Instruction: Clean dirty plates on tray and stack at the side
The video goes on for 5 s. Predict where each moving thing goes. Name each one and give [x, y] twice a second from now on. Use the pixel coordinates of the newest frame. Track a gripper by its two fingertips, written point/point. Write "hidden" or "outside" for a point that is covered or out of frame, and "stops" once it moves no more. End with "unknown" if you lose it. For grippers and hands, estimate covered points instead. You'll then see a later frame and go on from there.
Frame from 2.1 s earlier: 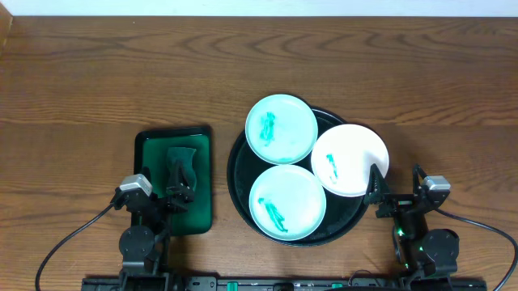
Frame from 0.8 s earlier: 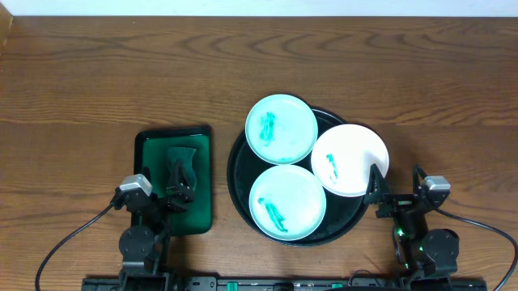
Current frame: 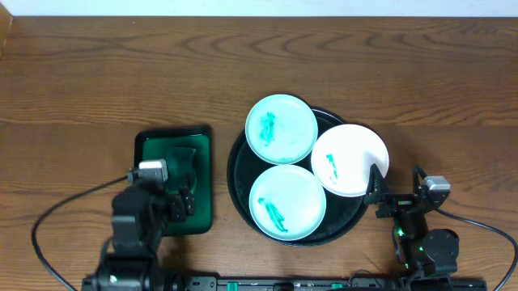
robot's left gripper: [152, 180]/[187, 178] [153, 174]/[189, 174] [165, 180]/[200, 175] [165, 181]/[200, 174] [165, 181]/[200, 174] [166, 178]/[201, 170] [166, 177]/[201, 169] [167, 170]/[202, 163] stops
robot's right gripper: [374, 165]/[413, 166] [374, 165]/[413, 166] [374, 165]/[413, 166] [374, 165]/[413, 166] [374, 165]/[413, 166] [374, 165]/[413, 166] [376, 164]/[415, 165] [365, 176]/[405, 172] [347, 156]/[384, 147] [325, 169]/[358, 163] [327, 170]/[364, 160]

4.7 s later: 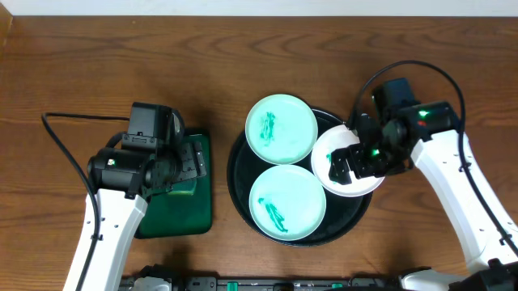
robot's right gripper: [331, 177]/[368, 170] [324, 160]/[361, 149] [317, 158]/[342, 151] [323, 166]/[333, 163] [308, 170]/[340, 161] [303, 162]/[334, 153] [293, 141]/[318, 135] [299, 151]/[327, 147] [300, 205]/[328, 204] [304, 198]/[330, 204] [313, 202]/[327, 206]

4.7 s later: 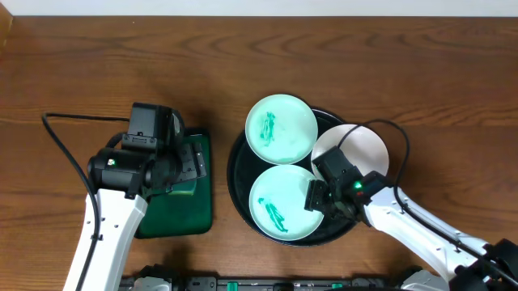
green sponge: [181, 171] [181, 171] [181, 171] [181, 171] [181, 171] [181, 171] [181, 171] [181, 171] [181, 171] [175, 158] [170, 153]
mint green plate: [287, 202] [283, 199] [279, 195] [277, 194] [273, 193] [270, 194] [267, 196] stops
mint green plate: [282, 129] [284, 126] [286, 123] [287, 122] [291, 123] [290, 124] [287, 126] stops
white plate: [350, 160] [349, 161] [349, 163] [349, 163] [349, 170] [347, 173] [345, 175] stops
round black tray: [299, 175] [298, 174] [297, 173] [296, 172] [295, 173] [293, 175] [291, 177] stops
robot's left gripper: [168, 168]/[202, 160] [168, 169]/[202, 161] [167, 169]/[202, 161] [176, 174]/[192, 170] [169, 173]/[184, 170] [169, 165]/[198, 161] [167, 165]/[189, 161] [172, 168]/[194, 164] [183, 168]/[185, 168] [172, 151]/[175, 151] [165, 143]/[168, 142]
robot's right gripper: [308, 200]/[331, 207] [314, 200]/[322, 202] [311, 199]/[311, 199] [310, 199]/[310, 199] [307, 201]/[307, 201] [302, 206]/[302, 206] [300, 208]/[300, 208] stops

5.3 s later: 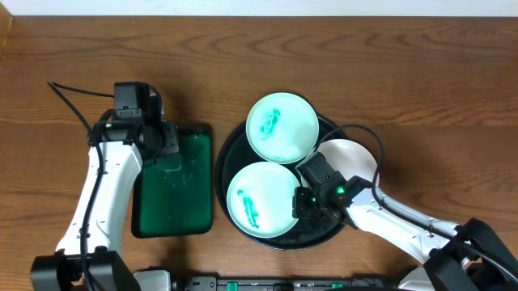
green sponge: [168, 150] [172, 165] [176, 180] [178, 188] [178, 188] [178, 188] [179, 188] [179, 187] [179, 186] [185, 170] [180, 137]
robot's left gripper: [164, 142]/[167, 142] [165, 155]/[167, 154] [173, 182]/[176, 181] [168, 188]/[184, 181] [163, 186]/[182, 178] [167, 183]/[180, 178] [169, 185]/[182, 180] [171, 185]/[182, 181] [176, 182]/[177, 181] [183, 165]/[185, 165] [176, 141]/[178, 141]

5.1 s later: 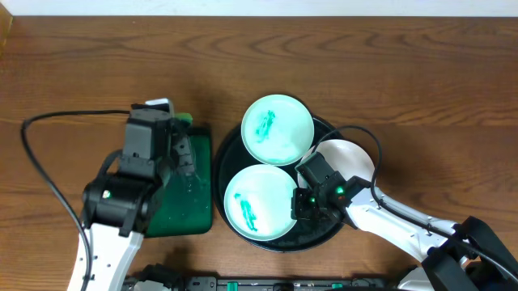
green sponge: [179, 130] [176, 127] [173, 123] [171, 120] [171, 117] [171, 116] [184, 130] [205, 152] [227, 173] [253, 196] [250, 197]
robot's left gripper: [174, 141]/[176, 140] [173, 137]/[175, 137] [167, 134]/[169, 134] [165, 131]/[167, 131] [165, 129]/[167, 128] [165, 127]/[167, 127] [164, 127]/[167, 127] [170, 163]/[172, 162] [223, 172]/[225, 172] [256, 198]/[257, 198] [244, 191]/[246, 191]

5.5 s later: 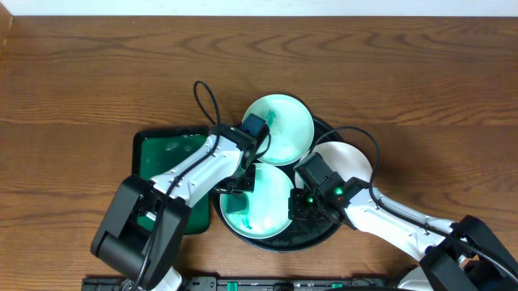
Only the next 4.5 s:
green sponge: [238, 193] [258, 204] [271, 210] [253, 191] [236, 182] [229, 189] [245, 196] [261, 203] [257, 205] [249, 206]
mint green plate: [278, 130] [275, 131] [273, 132] [276, 129] [272, 127] [260, 128] [257, 129] [255, 130] [253, 132] [252, 134]
white plate: [333, 178] [334, 176] [334, 176] [333, 177] [329, 175] [321, 168] [321, 165] [321, 163] stops
round black tray: [283, 181] [284, 183] [284, 184] [283, 181] [278, 179] [271, 178] stops
green rectangular water basin: [170, 181] [170, 181] [170, 181] [169, 181] [165, 182] [159, 184] stops
robot's left gripper: [231, 192]/[233, 192] [279, 210]/[281, 211] [276, 204]/[278, 204] [255, 179]/[256, 179] [222, 176]/[223, 176] [217, 185]/[218, 185] [225, 193]/[227, 194] [272, 201]/[274, 202] [282, 206]/[283, 206] [247, 204]/[249, 205]

